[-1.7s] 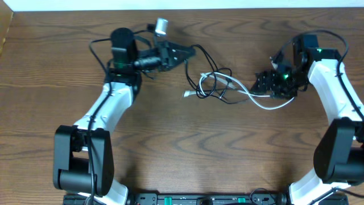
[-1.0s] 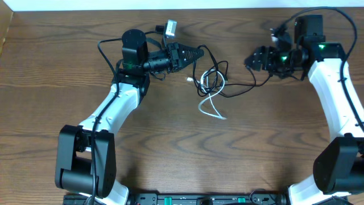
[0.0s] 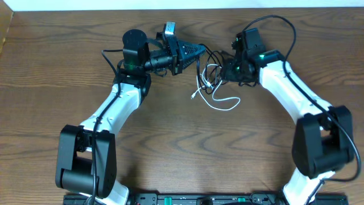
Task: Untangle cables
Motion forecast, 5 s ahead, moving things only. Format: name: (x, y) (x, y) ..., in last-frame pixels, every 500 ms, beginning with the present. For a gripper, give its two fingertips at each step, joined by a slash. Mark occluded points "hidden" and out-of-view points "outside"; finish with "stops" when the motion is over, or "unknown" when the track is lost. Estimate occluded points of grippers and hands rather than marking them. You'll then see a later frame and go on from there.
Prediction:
white cable: (214, 92) (217, 86) (213, 81) (212, 87) (209, 94) (215, 91) (249, 88) (251, 88) (249, 81) (270, 65) (293, 56)
long black cable: (213, 68) (207, 74) (198, 79) (201, 86) (204, 97) (202, 97) (231, 102) (240, 102) (237, 95) (236, 87) (250, 84)
short black cable: (209, 72) (206, 80) (198, 85) (201, 87) (200, 89) (199, 93) (235, 104) (245, 102) (245, 98) (241, 94) (258, 87)
robot's left gripper: (204, 49)/(204, 48) (193, 45)/(193, 44) (157, 74)/(157, 73) (177, 81)/(178, 80) (172, 83)/(173, 82) (162, 100)/(178, 90) (169, 98)/(185, 92) (209, 90)/(224, 92) (212, 94)/(228, 95) (195, 88)/(211, 87) (194, 87)/(211, 88)
robot's right gripper: (221, 73)/(233, 75) (242, 92)/(253, 94) (287, 98)/(297, 103) (239, 68)/(253, 72) (215, 79)/(226, 82) (236, 70)/(236, 70) (263, 42)/(263, 42) (255, 45)/(255, 45) (253, 43)/(253, 43) (300, 33)/(300, 33) (325, 10)/(325, 10)

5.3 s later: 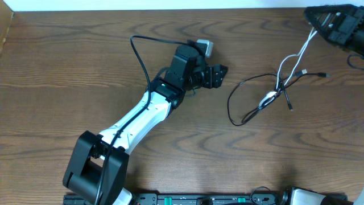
white cable: (291, 67) (284, 59) (294, 50) (304, 41) (316, 34) (336, 37) (346, 44) (353, 48) (355, 47) hidden hidden
long black cable: (267, 94) (264, 95) (248, 97) (231, 99) (218, 100) stops
short black cable: (270, 96) (265, 95) (248, 94) (230, 93) (216, 93) stops
robot's left gripper: (208, 66)/(227, 69) (248, 85)/(264, 94) (245, 102)/(246, 102) (208, 100)/(209, 100) (199, 108)/(201, 108) (191, 101)/(212, 105) (190, 100)/(212, 102) (188, 100)/(210, 100) (176, 90)/(199, 89) (176, 102)/(192, 106) (186, 121)/(197, 124)
robot's right gripper: (304, 12)/(304, 12) (298, 14)/(298, 14) (300, 14)/(300, 14) outside outside outside outside (337, 23)/(363, 35) (285, 27)/(309, 36) (267, 45)/(291, 49) (268, 45)/(290, 49)

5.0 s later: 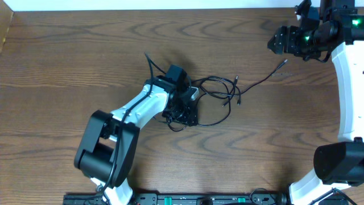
long black cable: (218, 99) (216, 97) (199, 67) (189, 54) (167, 62) (146, 70) (136, 80) (135, 92) (137, 94) stops
short black cable: (216, 93) (214, 91) (214, 83) (205, 93) (200, 97) (196, 101) (227, 93) (282, 77) (325, 110) (353, 129) (363, 110)
robot's left gripper: (186, 121)/(197, 124) (196, 108)/(197, 108) (208, 46)/(208, 46) (183, 21)/(184, 21) outside (137, 7)/(137, 6) (134, 32)/(135, 31) (164, 53)/(165, 52) (179, 59)/(180, 59) stops
robot's right gripper: (268, 45)/(290, 49) (264, 47)/(287, 51) (237, 55)/(259, 55) (222, 67)/(243, 65) (213, 80)/(232, 77) (202, 92)/(213, 87) (211, 91)/(211, 91) (268, 56)/(268, 56) outside outside outside

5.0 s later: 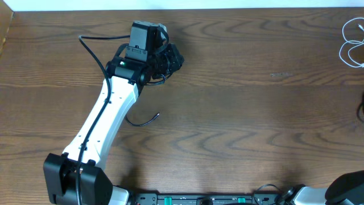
long black cable: (138, 94) (148, 97) (165, 101) (194, 110) (207, 114) (206, 114) (205, 110) (256, 72) (302, 40) (322, 37) (319, 45)
short black cable: (363, 110) (358, 99) (356, 94) stops
robot's left gripper: (182, 59)/(183, 59) (191, 62)/(192, 62) (242, 81)/(260, 87) (191, 89)/(213, 87) (156, 82)/(181, 77) (150, 81)/(175, 75) stops
robot's right gripper: outside outside (333, 47)/(352, 67) (272, 63)/(294, 73) (243, 95)/(264, 98) (237, 114)/(250, 114) (243, 112)/(243, 112) (288, 17)/(288, 17) outside outside outside

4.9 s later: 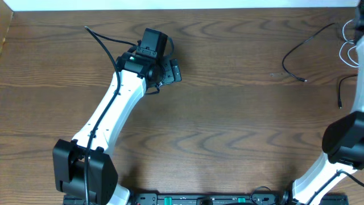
long black cable: (322, 43) (303, 50) (289, 59) (287, 59) (287, 59) (287, 59) (292, 59) (318, 58) (339, 57) stops
robot's right gripper: outside (335, 39)/(340, 40) (312, 34)/(340, 42) (258, 47)/(276, 48) (213, 82)/(225, 78) (215, 92)/(223, 88) (220, 78)/(220, 78) (316, 5)/(316, 5) (347, 30)/(349, 31) (311, 34)/(332, 44) (293, 18)/(323, 21)

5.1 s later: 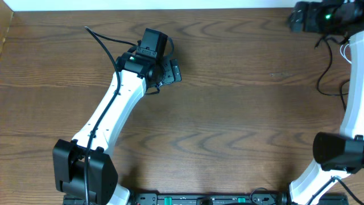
robot's left gripper: (150, 81)/(175, 75) (150, 81)/(175, 75) (150, 81)/(175, 75) (150, 81)/(175, 75) (150, 81)/(175, 75) (150, 81)/(175, 75) (150, 81)/(175, 75) (150, 81)/(175, 75) (150, 81)/(175, 75) (150, 81)/(175, 75) (136, 73)/(164, 69)
robot's right gripper: (284, 22)/(314, 24) (266, 49)/(301, 46) (268, 56)/(302, 54) (260, 60)/(294, 54) (276, 62)/(314, 56) (296, 89)/(337, 89) (272, 113)/(307, 108) (266, 118)/(298, 111) stops

